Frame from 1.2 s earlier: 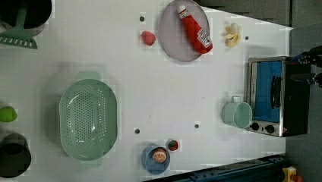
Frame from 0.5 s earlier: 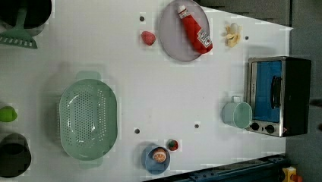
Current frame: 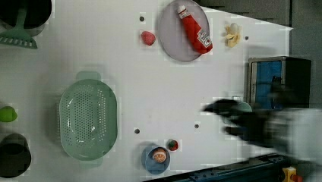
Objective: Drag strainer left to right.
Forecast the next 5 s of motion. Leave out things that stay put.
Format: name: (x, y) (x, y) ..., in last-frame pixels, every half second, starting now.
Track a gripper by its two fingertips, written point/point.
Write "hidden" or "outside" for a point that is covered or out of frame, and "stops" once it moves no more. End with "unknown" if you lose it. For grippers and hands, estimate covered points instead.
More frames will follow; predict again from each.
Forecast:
black robot gripper: (202, 110)/(224, 130) (140, 115)/(155, 141) (136, 100)/(144, 127) (130, 103)/(135, 127) (134, 104)/(138, 127) (146, 96)/(149, 119) (166, 92)/(167, 115) (182, 88)/(184, 110) (197, 87)/(199, 107) (212, 86)/(213, 106) (230, 86)/(233, 107)

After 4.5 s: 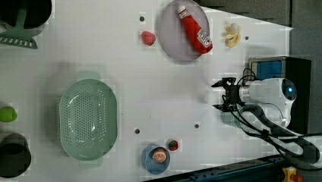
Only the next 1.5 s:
black robot gripper: (211, 86)/(212, 106) (229, 86)/(232, 107) (247, 86)/(252, 109) (265, 86)/(271, 111)

